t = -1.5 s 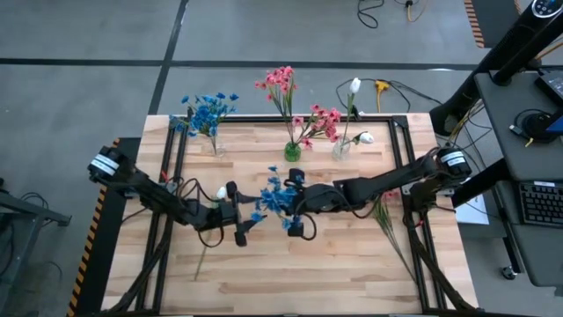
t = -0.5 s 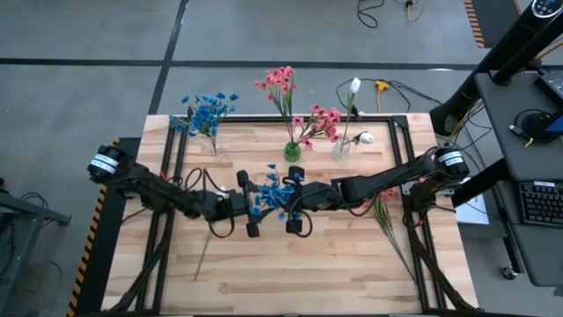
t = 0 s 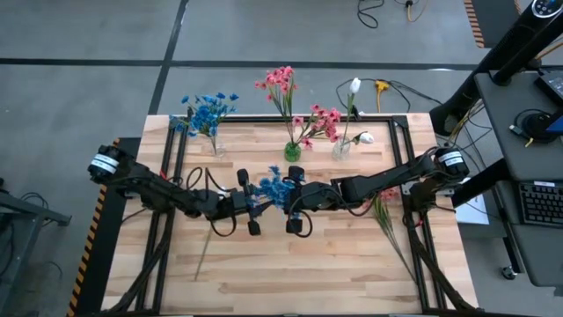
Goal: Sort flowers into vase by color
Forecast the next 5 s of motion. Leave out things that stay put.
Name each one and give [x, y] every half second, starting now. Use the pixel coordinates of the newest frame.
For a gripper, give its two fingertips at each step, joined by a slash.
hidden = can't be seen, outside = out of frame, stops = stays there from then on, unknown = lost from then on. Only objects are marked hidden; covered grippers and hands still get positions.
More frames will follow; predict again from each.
blue flower sprig: [274, 192] [270, 190] [267, 188] [261, 184] [243, 168] [216, 139] [210, 129] [208, 123] stops
robot's left gripper: [278, 191]/[279, 198] [276, 189]/[276, 190] [273, 189]/[273, 190] [269, 187]/[270, 188] [248, 170]/[248, 170] [221, 144]/[221, 144] [208, 121]/[209, 121] stops
robot's right gripper: [270, 202]/[270, 196] [273, 204]/[274, 190] [276, 205]/[277, 187] [283, 202]/[285, 182] [297, 192]/[301, 173] stops

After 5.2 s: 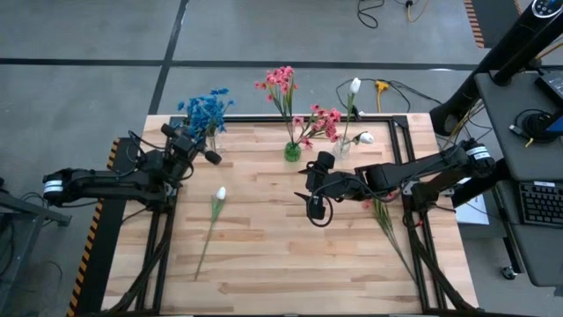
robot's left gripper: [208, 121]/[209, 121] [206, 119]/[209, 122] [195, 116]/[209, 121] [192, 112]/[211, 120] [187, 107]/[206, 114] [186, 111]/[205, 119] [186, 118]/[204, 126] [185, 120]/[203, 130] [178, 118]/[195, 129] [173, 108]/[190, 121] [216, 123]/[225, 133]

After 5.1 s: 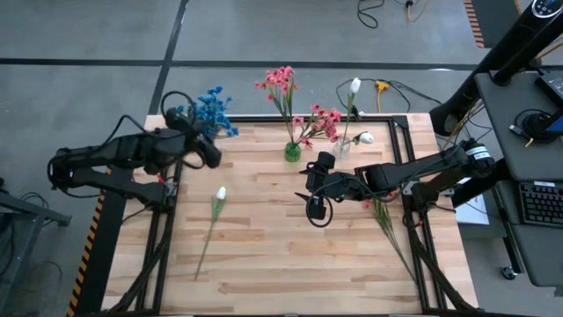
white tulip: [212, 225] [212, 225] [212, 225] [212, 225] [212, 225] [212, 225] [212, 225] [212, 225] [212, 225] [213, 225] [230, 220]
robot's left gripper: [214, 120]/[220, 127] [213, 122]/[214, 123] [211, 125]/[212, 125] [205, 117]/[206, 118] [214, 155]/[215, 157] [193, 227]/[193, 228] [200, 226]/[201, 226] [204, 222]/[211, 226] [208, 225]/[216, 229] [214, 225]/[214, 226] [227, 224]/[227, 224]

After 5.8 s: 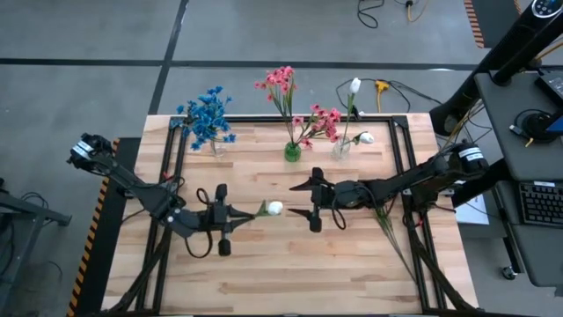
white tulip: [263, 212] [274, 205] [281, 202] [286, 203] [288, 200] [307, 183] [344, 148] [355, 126] [361, 114] stops
robot's left gripper: [255, 217]/[255, 217] [265, 206]/[265, 206] [274, 209]/[274, 209] [275, 209]/[275, 209] [274, 203]/[275, 212] [270, 201]/[271, 215] [266, 195]/[268, 209] stops
robot's right gripper: [288, 208]/[289, 190] [280, 216]/[279, 197] [267, 216]/[267, 197] [266, 210]/[266, 205] [267, 208]/[267, 207] [291, 192]/[291, 192] [331, 143]/[331, 143] [344, 117]/[344, 117] [351, 106]/[351, 106] stops

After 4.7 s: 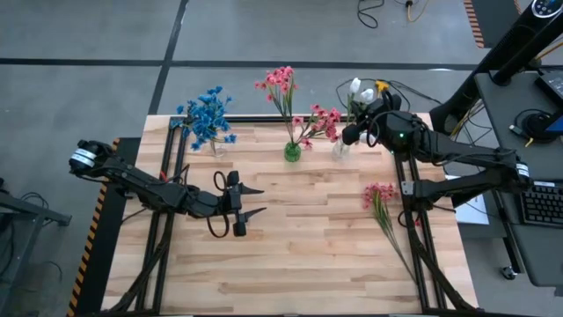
white tulip: [360, 111] [359, 112] [359, 113] [358, 114] [357, 116] [354, 120] [355, 119] [354, 123] [353, 130] [352, 134] [351, 138]
robot's right gripper: [352, 101]/[352, 101] [351, 105]/[351, 105] [352, 106]/[352, 106] [350, 107]/[350, 107] [350, 107]/[352, 106] [347, 109]/[355, 105] [349, 106]/[363, 99] [350, 110]/[368, 101] [345, 118]/[361, 108] [346, 111]/[363, 103] [355, 100]/[373, 92]

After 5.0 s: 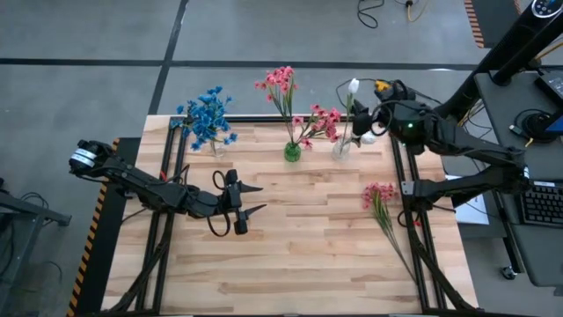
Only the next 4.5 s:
pink flower sprig: [385, 220] [385, 220] [385, 220] [385, 220] [385, 220] [383, 222] [377, 227] [347, 225] [312, 209] [291, 161]
robot's left gripper: [263, 190]/[266, 204] [270, 199]/[270, 214] [268, 190]/[269, 205] [264, 185]/[265, 199] [261, 183]/[263, 197] [262, 183]/[263, 197] [262, 183]/[263, 197] [262, 183]/[263, 197] [261, 183]/[262, 197] [243, 178]/[246, 191]
robot's right gripper: [355, 100]/[373, 92] [345, 125]/[356, 110] [356, 187]/[366, 171] [374, 210]/[389, 199] [377, 226]/[393, 218] [376, 228]/[391, 219] [369, 230]/[376, 226] [364, 235]/[364, 234] [313, 222]/[313, 221] [283, 165]/[283, 164]

